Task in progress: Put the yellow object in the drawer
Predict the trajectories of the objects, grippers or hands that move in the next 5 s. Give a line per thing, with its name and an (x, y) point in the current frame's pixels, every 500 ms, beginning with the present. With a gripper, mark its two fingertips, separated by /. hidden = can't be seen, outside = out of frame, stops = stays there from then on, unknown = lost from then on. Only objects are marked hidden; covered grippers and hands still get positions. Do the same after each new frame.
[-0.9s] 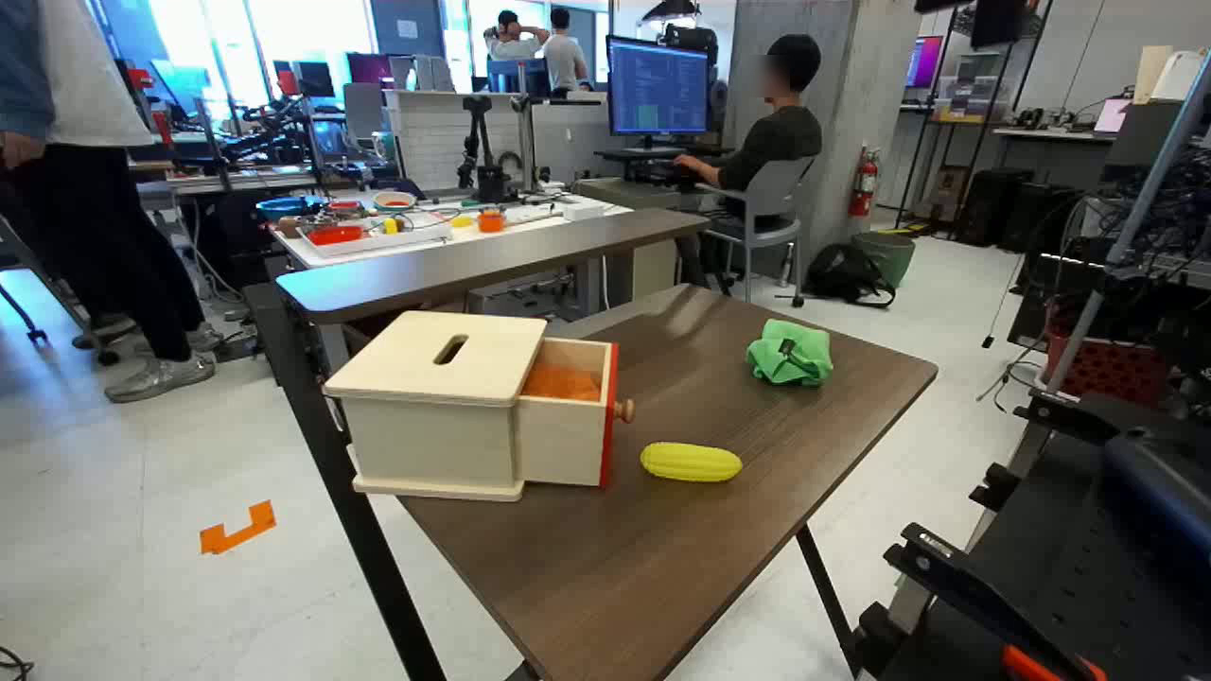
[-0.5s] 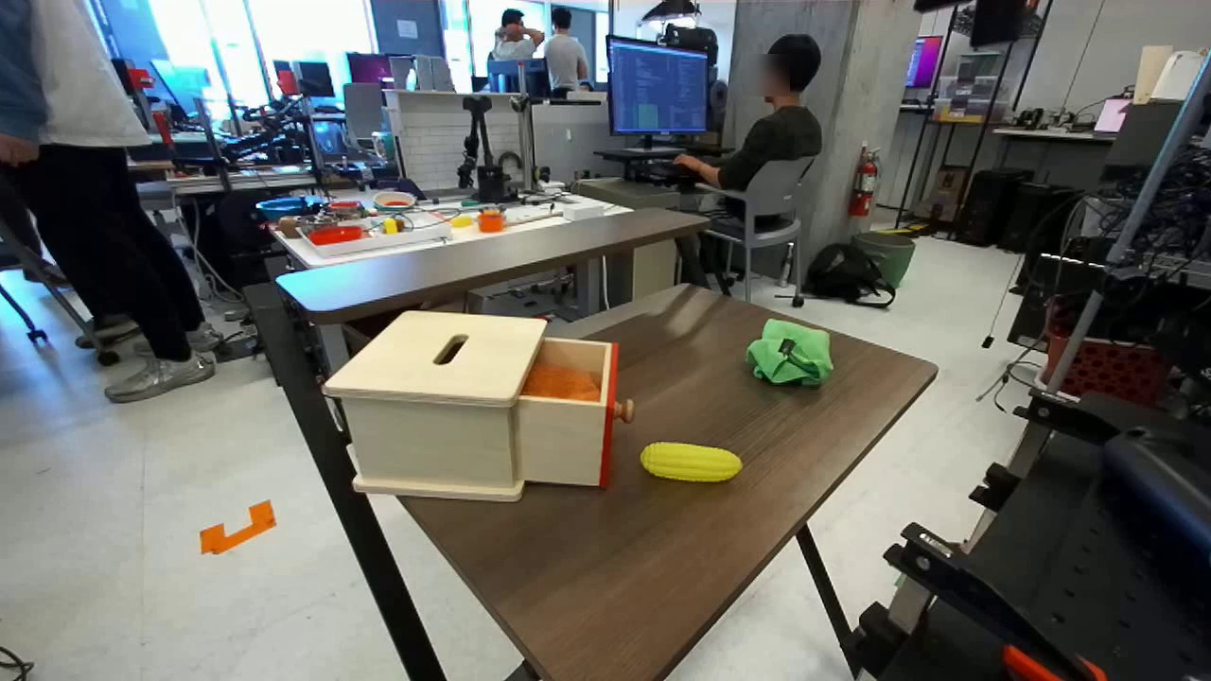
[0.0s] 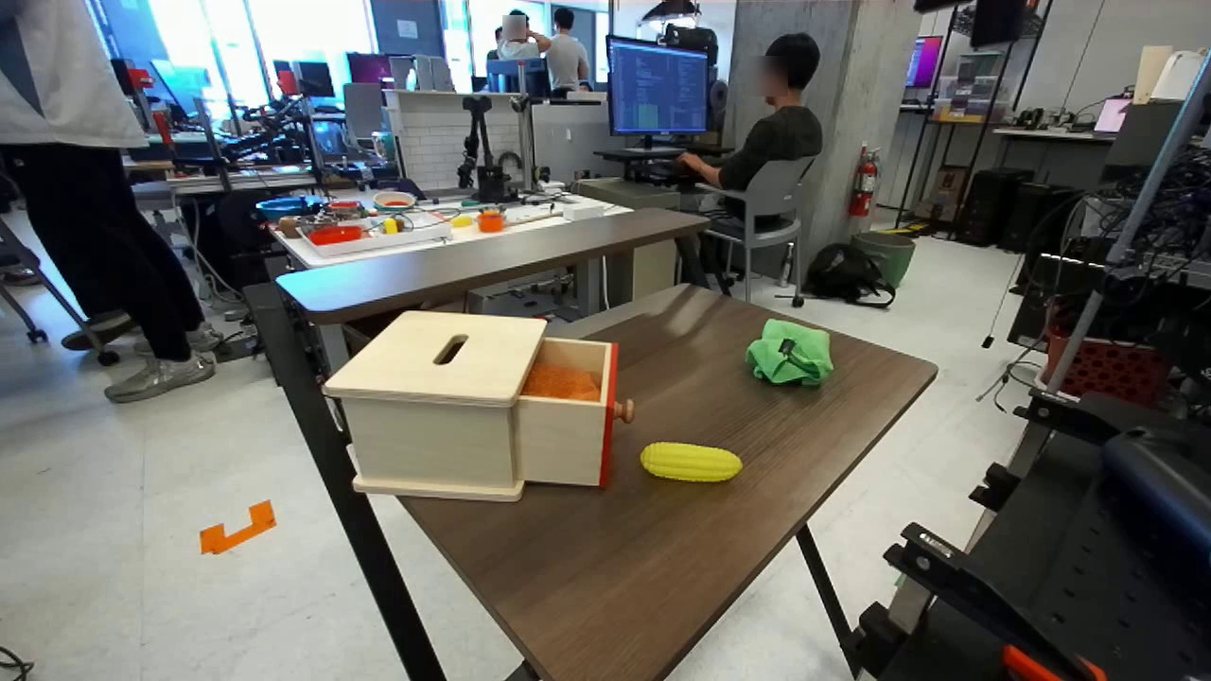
yellow toy corn: (691, 462) (691, 462) (691, 462) (691, 462) (691, 462) (691, 462) (691, 462) (683, 451) (702, 416) (704, 360) (648, 322)
gripper: (996, 41)/(951, 8) (850, 114)/(808, 125) (777, 249)/(758, 286) (784, 343)/(780, 391) (760, 389)/(761, 443) (737, 413)/(737, 469) (701, 427)/(697, 482) (676, 446)/(673, 468) (693, 417)/(688, 432) (711, 357)/(699, 368) (653, 316)/(631, 320)

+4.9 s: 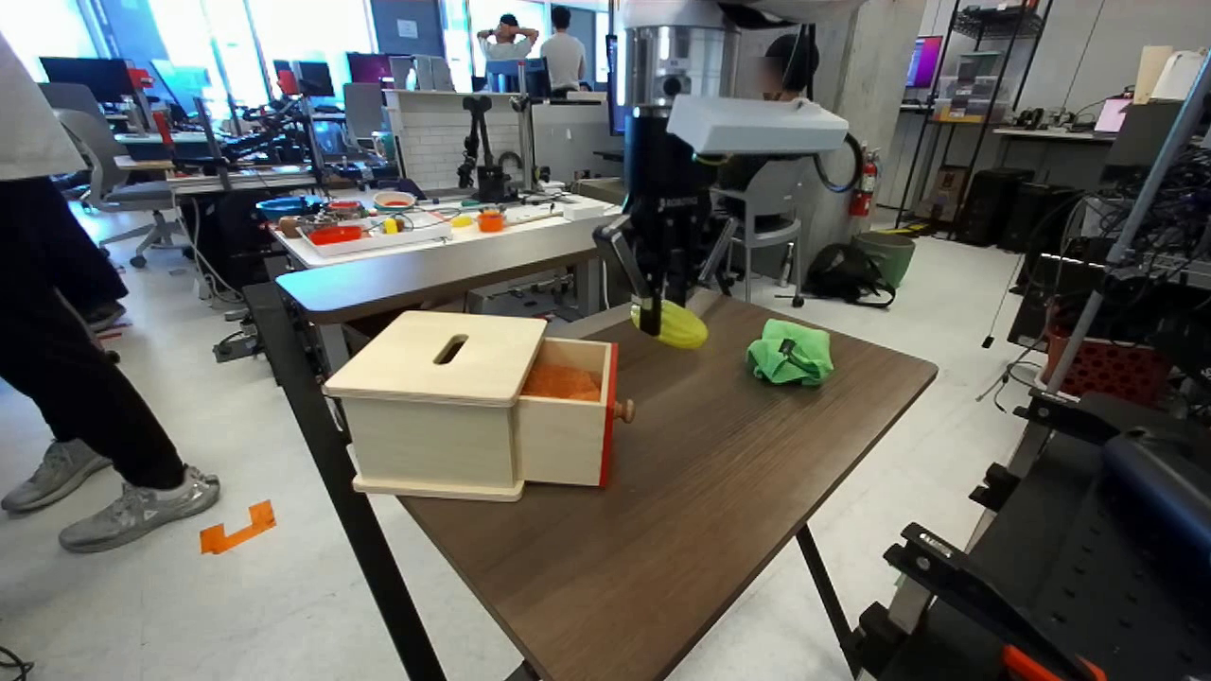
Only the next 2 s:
yellow toy corn: (668, 323) (592, 316) (587, 332) (587, 348) (587, 365)
gripper: (672, 325)/(652, 331) (596, 318)/(571, 319) (578, 333)/(553, 331) (587, 347)/(562, 346) (597, 365)/(566, 365)

